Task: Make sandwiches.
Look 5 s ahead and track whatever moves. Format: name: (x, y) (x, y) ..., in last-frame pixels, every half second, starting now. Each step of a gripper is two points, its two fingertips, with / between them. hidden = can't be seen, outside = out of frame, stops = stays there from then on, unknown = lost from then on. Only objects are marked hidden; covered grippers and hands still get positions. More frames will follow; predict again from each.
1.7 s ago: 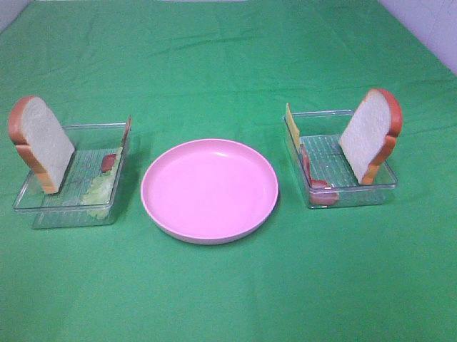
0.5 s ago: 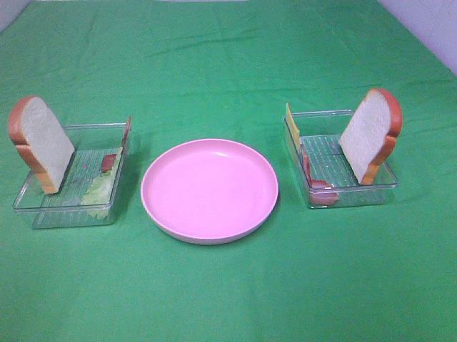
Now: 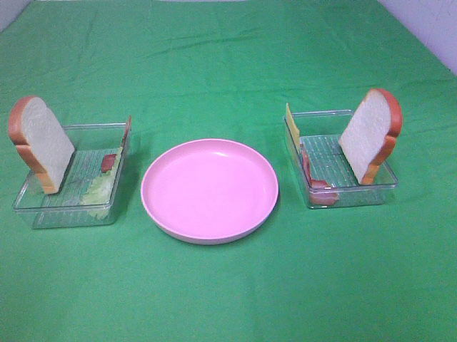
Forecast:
white bread slice: (41, 145) (41, 145) (41, 145) (41, 145) (41, 145) (41, 145) (45, 145) (44, 134) (37, 117) (70, 89) (127, 76)
left gripper: outside outside outside outside outside (13, 137)/(41, 135) (23, 135)/(51, 133) (22, 124)/(49, 122) (10, 107)/(36, 105) (36, 77)/(63, 74) (88, 63)/(116, 58)

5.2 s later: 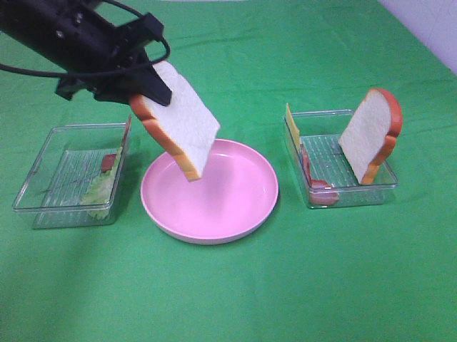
white bread slice: (176, 120) (216, 156) (224, 177) (217, 184) (211, 192) stops
left gripper: (144, 108)/(169, 105) (188, 145)/(212, 142) (192, 167)/(231, 160) (167, 158)/(216, 152) (107, 135)/(164, 136) (72, 159)/(132, 167) (93, 174)/(140, 182) (107, 178)/(125, 182) (109, 179)/(121, 183) (107, 180)/(122, 184) (100, 183)/(127, 188)

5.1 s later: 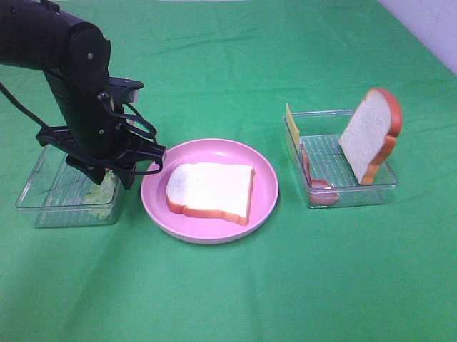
green lettuce leaf: (104, 187) (104, 187) (105, 186) (142, 136) (210, 119) (240, 145) (230, 176) (217, 188) (214, 190) stops
left gripper: (99, 184)/(128, 189) (97, 176)/(125, 180) (103, 175)/(110, 177) (130, 128)/(137, 128) (197, 105)/(205, 104) (227, 134)/(233, 131) (209, 168)/(220, 166) (179, 174)/(209, 169) (143, 115)/(192, 105) (73, 94)/(126, 95) (91, 133)/(137, 137)

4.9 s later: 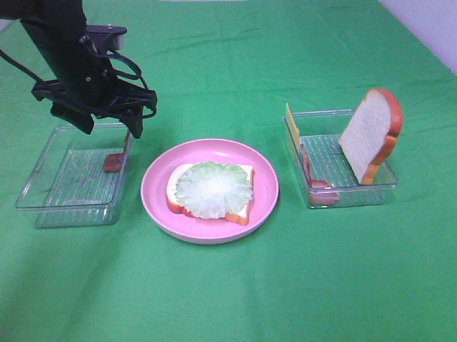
flat bacon strip: (122, 147) (122, 147) (121, 147) (139, 118) (156, 88) (183, 123) (209, 158) (198, 177) (194, 183) stops
left gripper: (89, 133)/(137, 138) (103, 131)/(138, 134) (120, 137)/(127, 138) (134, 107)/(140, 107) (147, 78)/(154, 76) (166, 114)/(172, 113) (185, 150)/(191, 150) (171, 156)/(202, 157) (142, 121)/(195, 128) (61, 74)/(129, 88) outside

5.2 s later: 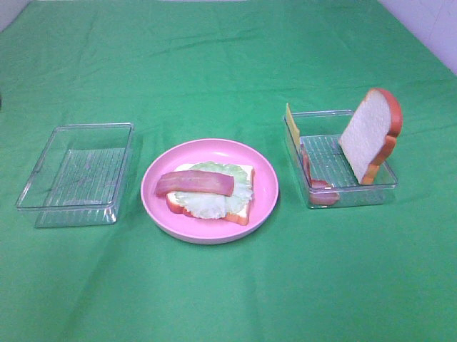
wavy bacon strip: (315, 180) (315, 180) (315, 180) (315, 180) (315, 180) (315, 180) (315, 180) (315, 179) (316, 178) (318, 167) (299, 140)
right gripper: outside outside outside outside (408, 70)/(411, 85) (346, 94)/(390, 96) (329, 117)/(364, 117) (315, 140)/(337, 139) (306, 157)/(318, 155) (312, 147)/(318, 145) (297, 114)/(303, 116)

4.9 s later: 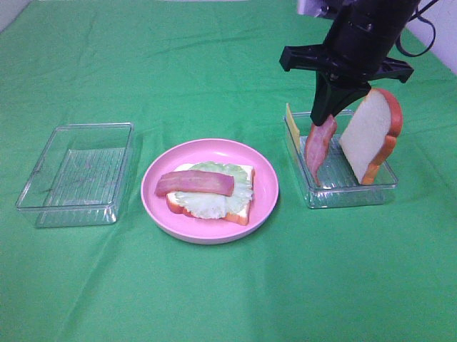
wavy bacon strip: (318, 146) (246, 123) (192, 125) (179, 155) (202, 165) (214, 177) stops
right gripper: (315, 124)/(321, 124) (245, 91)/(250, 96) (187, 94)/(192, 100) (172, 130)/(185, 135) (195, 145)/(231, 150) (226, 136)/(273, 133) (271, 106)/(317, 100) (265, 123)/(305, 119) (271, 131)/(301, 128) (281, 133)/(298, 130) (289, 123)/(298, 120)

